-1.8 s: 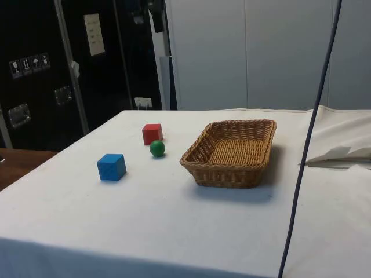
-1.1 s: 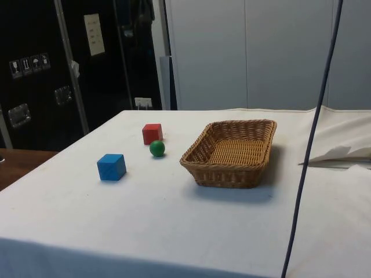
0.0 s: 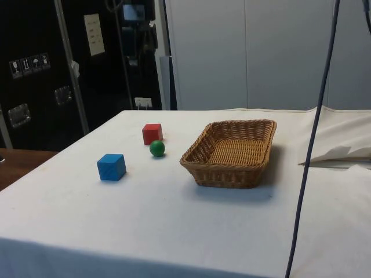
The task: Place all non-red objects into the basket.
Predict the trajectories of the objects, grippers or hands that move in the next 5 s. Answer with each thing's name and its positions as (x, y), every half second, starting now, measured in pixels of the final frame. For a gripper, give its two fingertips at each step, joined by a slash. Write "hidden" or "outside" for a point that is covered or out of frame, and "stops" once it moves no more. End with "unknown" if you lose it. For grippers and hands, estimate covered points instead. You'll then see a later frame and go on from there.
green ball: (157, 148) (157, 148) (157, 148) (157, 148) (157, 148) (157, 148) (157, 148) (157, 148) (157, 148) (157, 149) (158, 140)
black two-finger gripper: (135, 76)/(151, 65) (139, 93)/(154, 82) (143, 110)/(156, 98) (143, 125)/(157, 112) (145, 137)/(159, 124) (146, 145)/(161, 133) (147, 149)/(161, 138) (147, 152)/(160, 140) (149, 153)/(160, 142) (151, 152)/(160, 144) (154, 143)/(161, 136)

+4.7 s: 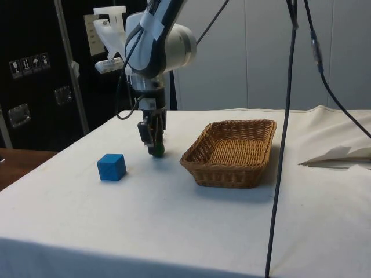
green ball: (157, 149) (159, 134) (162, 120) (169, 109) (182, 103) (195, 97) (209, 97) (223, 101) (229, 114) (233, 129) (235, 141)
black two-finger gripper: (152, 152)/(159, 145) (155, 137)/(162, 131) (159, 122)/(165, 116) (166, 111)/(172, 105) (180, 104)/(185, 100) (193, 98)/(197, 94) (208, 98)/(210, 93) (223, 101)/(223, 97) (229, 115)/(229, 110) (233, 130)/(233, 124) (233, 140)/(234, 133)

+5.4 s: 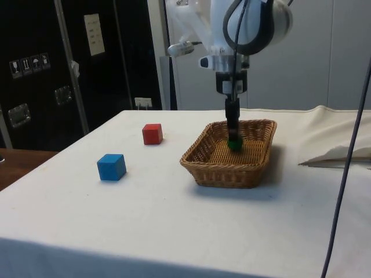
green ball: (235, 143) (218, 142) stops
black two-finger gripper: (233, 140)/(234, 130) (227, 122)/(228, 111) (218, 111)/(219, 100) (202, 105)/(204, 95) (184, 108)/(187, 98) (163, 111)/(167, 100) (146, 115)/(152, 104) (138, 124)/(147, 112) (131, 132)/(142, 120) (125, 141)/(139, 128) (122, 149)/(137, 136)

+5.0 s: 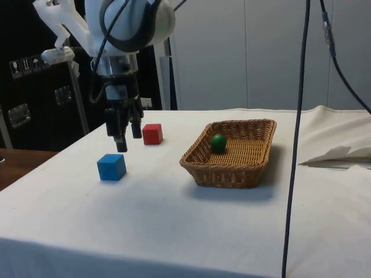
blue cube: (112, 167) (112, 167) (112, 167) (112, 167) (112, 168) (111, 168) (114, 154) (120, 134) (131, 117) (148, 106) (166, 98)
black two-finger gripper: (122, 149)/(137, 136) (114, 156)/(130, 142) (105, 163)/(122, 148) (97, 169)/(115, 154) (97, 172)/(113, 158) (100, 172)/(112, 160) (104, 158)/(114, 147) (109, 138)/(120, 127) (121, 121)/(131, 111) (138, 109)/(147, 100) (157, 100)/(165, 92)

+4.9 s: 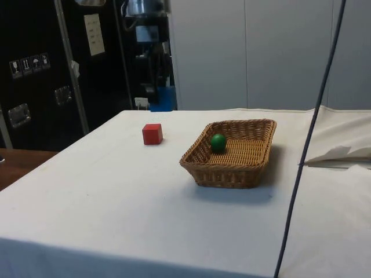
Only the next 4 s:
blue cube: (163, 99) (181, 96) (198, 94) (214, 99) (223, 113) (228, 130) (232, 145) (232, 152) (231, 153)
black two-finger gripper: (153, 101)/(162, 93) (172, 98)/(179, 89) (191, 96)/(196, 88) (207, 102)/(211, 93) (217, 116)/(220, 107) (222, 134)/(225, 124) (226, 148)/(228, 138) (226, 152)/(229, 139) (219, 142)/(223, 128)

